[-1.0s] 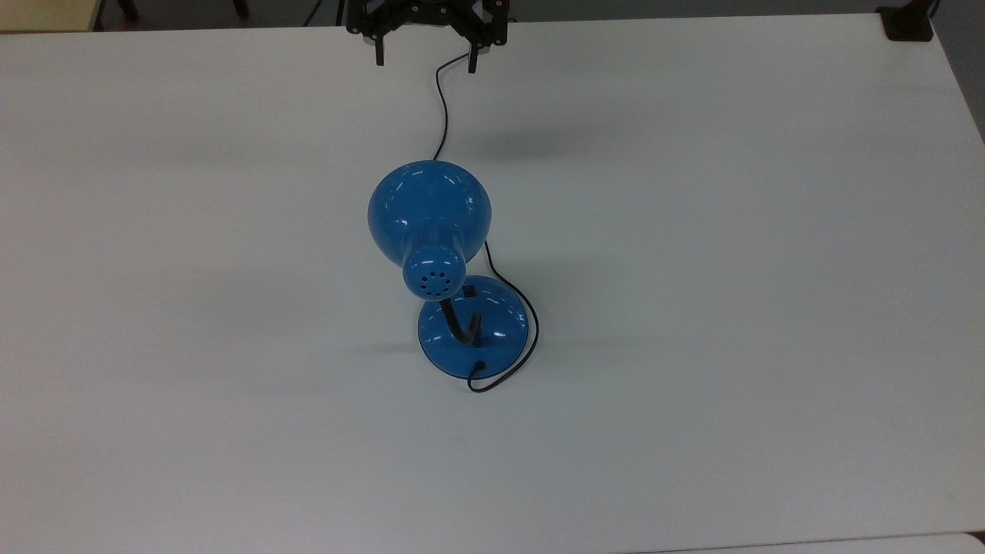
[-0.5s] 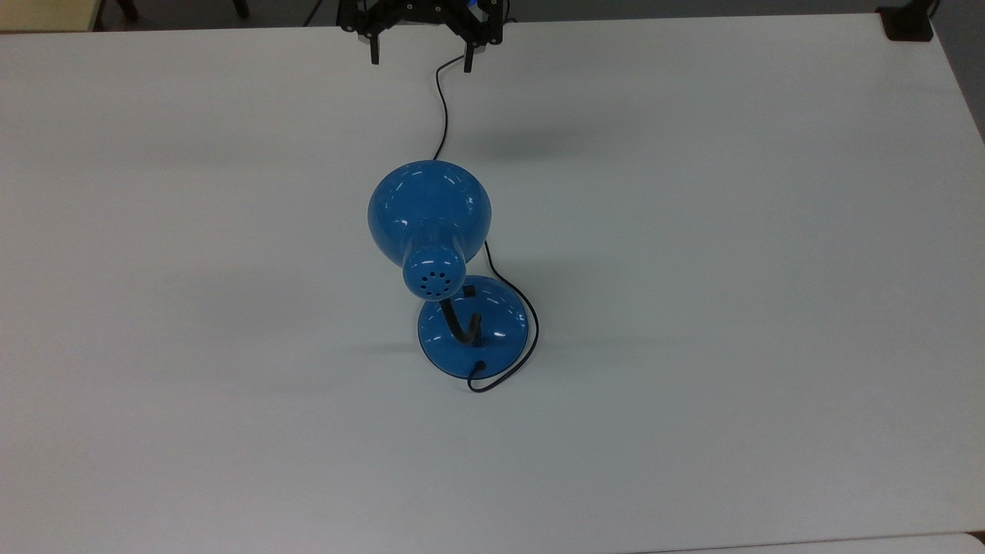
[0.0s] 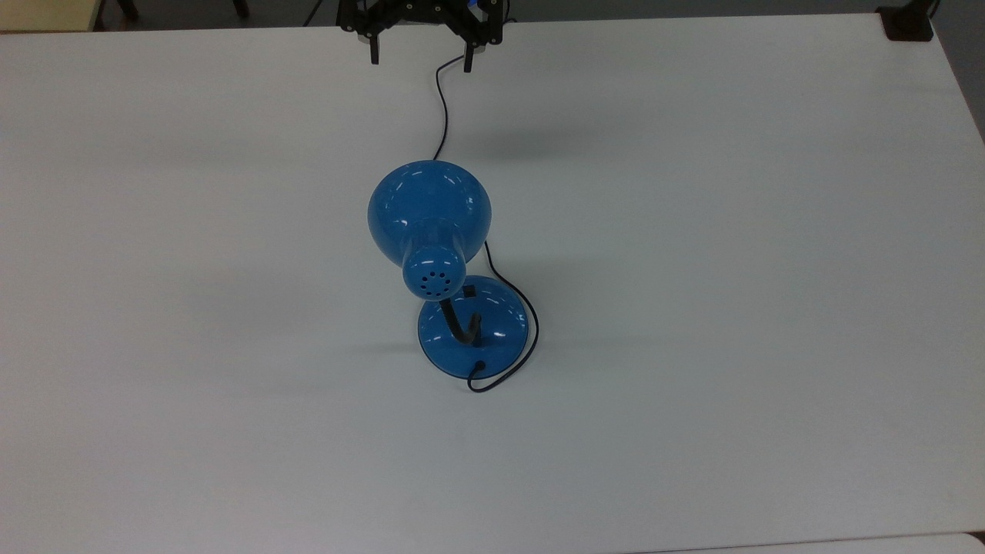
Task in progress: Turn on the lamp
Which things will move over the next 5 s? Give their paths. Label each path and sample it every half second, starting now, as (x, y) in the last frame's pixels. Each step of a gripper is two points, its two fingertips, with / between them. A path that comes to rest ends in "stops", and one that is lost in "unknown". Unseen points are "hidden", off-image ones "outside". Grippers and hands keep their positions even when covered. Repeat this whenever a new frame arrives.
gripper: (383, 57)/(463, 64) (382, 57)/(460, 65) (407, 68)/(436, 71) (422, 72)/(423, 72) (433, 100)/(434, 100) (459, 194)/(460, 194) (477, 241)/(477, 241) (483, 274)/(484, 274) (482, 288)/(483, 288) (482, 295)/(483, 295) (481, 298)/(482, 298)

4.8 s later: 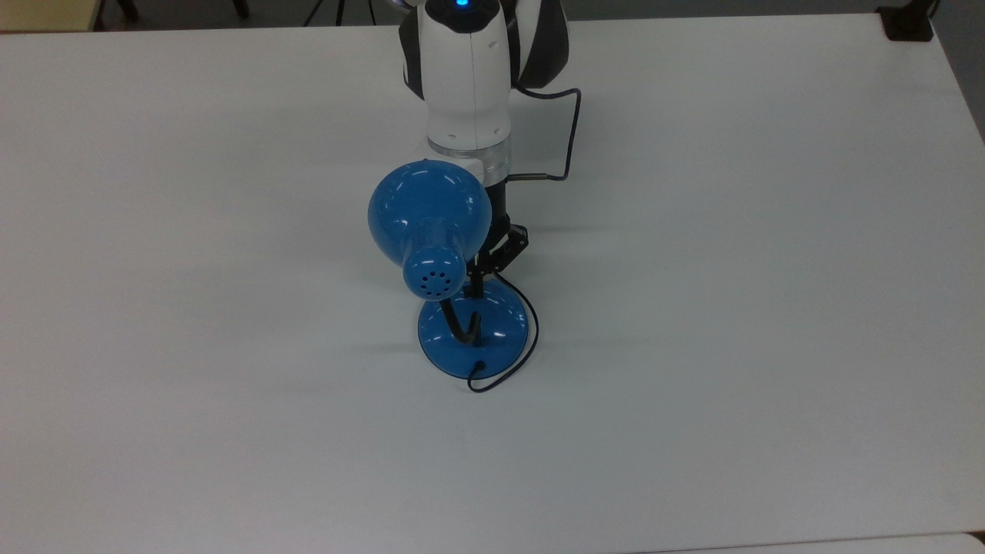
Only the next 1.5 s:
gripper: (481, 295)/(482, 295) (481, 302)/(482, 302) (468, 257)/(470, 257) (440, 134)/(450, 135)

